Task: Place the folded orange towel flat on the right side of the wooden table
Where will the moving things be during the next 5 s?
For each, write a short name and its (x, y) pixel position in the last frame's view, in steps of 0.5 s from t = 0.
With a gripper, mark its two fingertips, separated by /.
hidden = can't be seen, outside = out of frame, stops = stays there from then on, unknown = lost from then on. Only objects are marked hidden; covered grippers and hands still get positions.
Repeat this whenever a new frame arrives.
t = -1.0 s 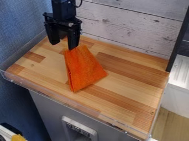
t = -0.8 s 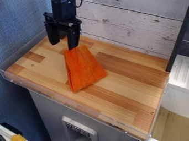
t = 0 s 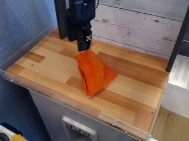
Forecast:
folded orange towel: (95, 73) (96, 71) (99, 65) (102, 67) (102, 68) (104, 67) (106, 66) (120, 69) (134, 78) (136, 81) (135, 80)
black robot gripper: (73, 41)/(84, 51) (82, 40)/(88, 49) (91, 40)/(92, 43) (91, 44)/(93, 46) (91, 51)/(93, 52) (91, 55)/(93, 56) (90, 59)/(93, 60) (101, 66)/(103, 67) (113, 77)/(116, 78) (114, 82)/(117, 82) (98, 69)/(112, 72)

